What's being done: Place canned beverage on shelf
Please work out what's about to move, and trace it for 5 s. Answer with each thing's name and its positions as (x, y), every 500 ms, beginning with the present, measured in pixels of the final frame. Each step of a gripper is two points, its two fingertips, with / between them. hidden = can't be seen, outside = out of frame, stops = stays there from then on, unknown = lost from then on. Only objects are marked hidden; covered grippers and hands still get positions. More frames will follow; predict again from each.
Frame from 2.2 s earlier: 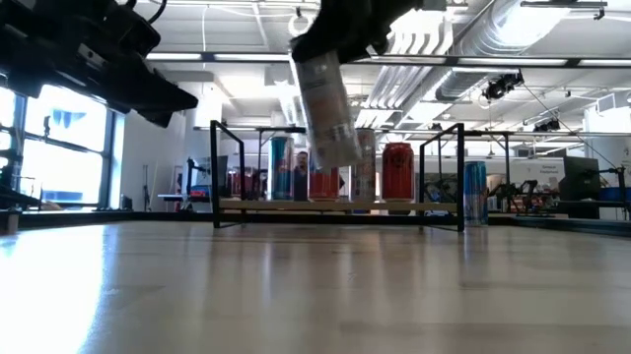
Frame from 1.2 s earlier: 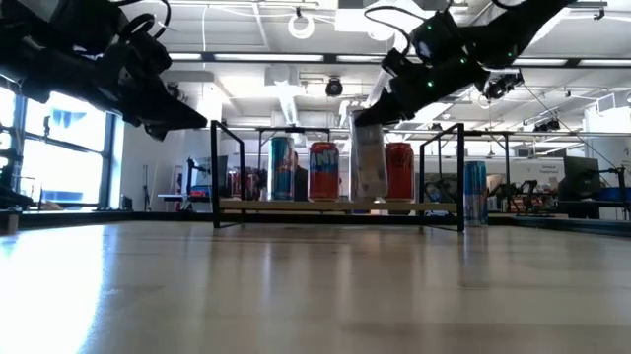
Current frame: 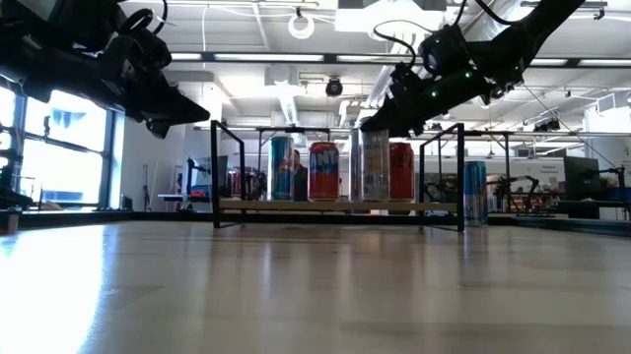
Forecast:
robot's left gripper: (210, 117)/(210, 117) (210, 117)/(210, 117) (210, 116)/(210, 116) (211, 117)/(211, 117) (212, 119)/(212, 119) (212, 119)/(212, 119) (211, 121)/(211, 121) (208, 128)/(208, 128) stops
robot's right gripper: (360, 130)/(369, 137) (356, 123)/(365, 131) (348, 105)/(356, 114) (369, 115)/(370, 116) (373, 114)/(373, 114) (365, 107)/(365, 107) (352, 104)/(352, 104) (354, 122)/(354, 122) (345, 114)/(345, 114) (350, 116)/(350, 116) (375, 131)/(375, 131)

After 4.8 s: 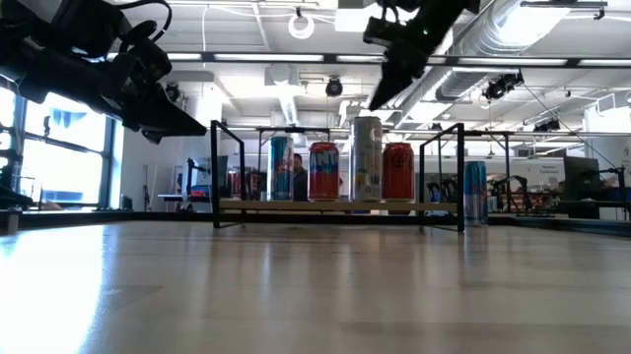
robot's right gripper: (370, 112)/(370, 112) (366, 133)/(366, 133) (362, 134)/(362, 134) (345, 114)/(345, 114) (328, 110)/(328, 110) (378, 96)/(378, 96) (449, 93)/(449, 93) (485, 103)/(485, 103) (470, 125)/(489, 129) (501, 80)/(504, 85) outside

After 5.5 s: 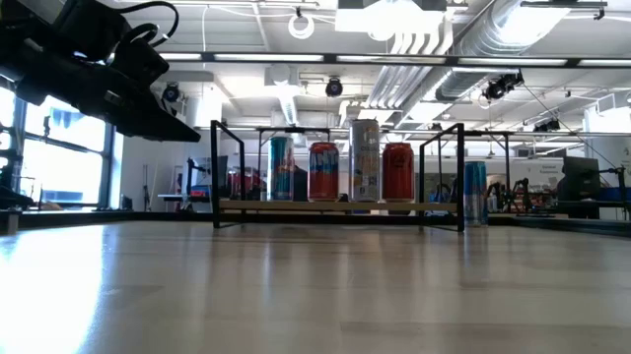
robot's left gripper: (200, 138)/(200, 138) (194, 135)/(194, 135) (189, 138)/(189, 138) (189, 138)/(189, 138) (189, 138)/(189, 138) (189, 138)/(189, 138) (189, 138)/(189, 138) (186, 141)/(186, 141) stops

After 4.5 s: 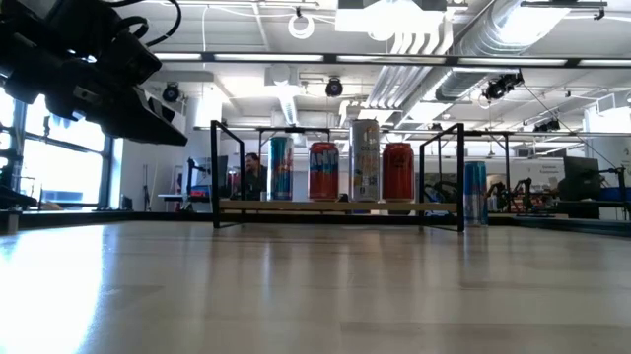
robot's left gripper: (186, 142)/(186, 142) (185, 144)/(185, 144) (184, 145)/(184, 145) (184, 145)/(184, 145) (183, 147)/(183, 147) (182, 148)/(182, 148) (181, 150)/(181, 150) stops

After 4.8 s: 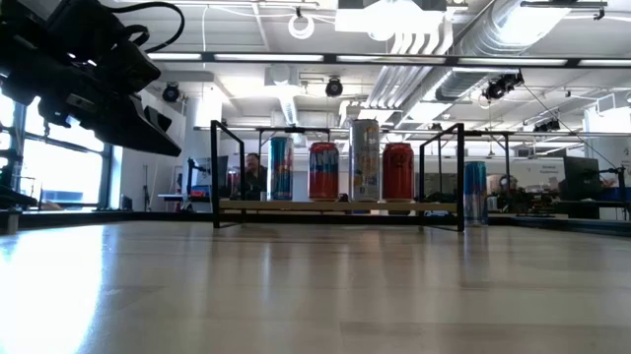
red Coca-Cola can: hidden hidden (596, 181) (596, 181) (596, 181) (596, 181) (596, 181) (596, 181) (588, 182) (553, 183) (527, 184)
robot's left gripper: (179, 152)/(179, 152) (179, 152)/(179, 152) (182, 153)/(182, 153) (197, 115)/(197, 115) (194, 104)/(194, 104) (176, 160)/(176, 160) stops
robot's right gripper: outside outside outside outside outside outside outside outside (619, 119)/outside (564, 119)/(580, 123) (531, 124)/(549, 123)

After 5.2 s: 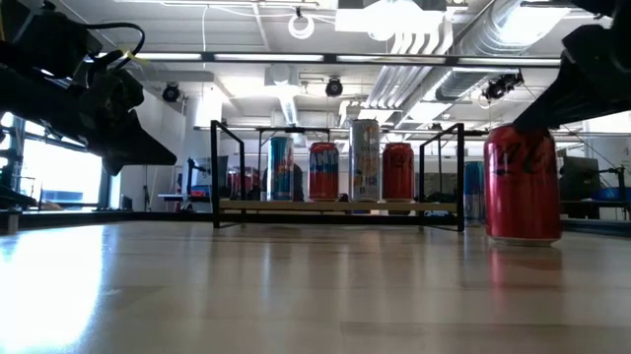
red Coca-Cola can: (522, 185) (491, 186) (458, 187) (456, 186) (456, 186) (456, 186) (455, 186) (450, 185) (445, 185) stops
robot's right gripper: (518, 128)/(538, 125) (485, 133)/(507, 131) (461, 149)/(487, 146) (464, 100)/(479, 91) (465, 97)/(466, 97) (441, 106)/(455, 107) (435, 119)/(450, 121) (446, 142)/(460, 142) (436, 139)/(450, 141) (433, 148)/(448, 150) (431, 149)/(440, 151)

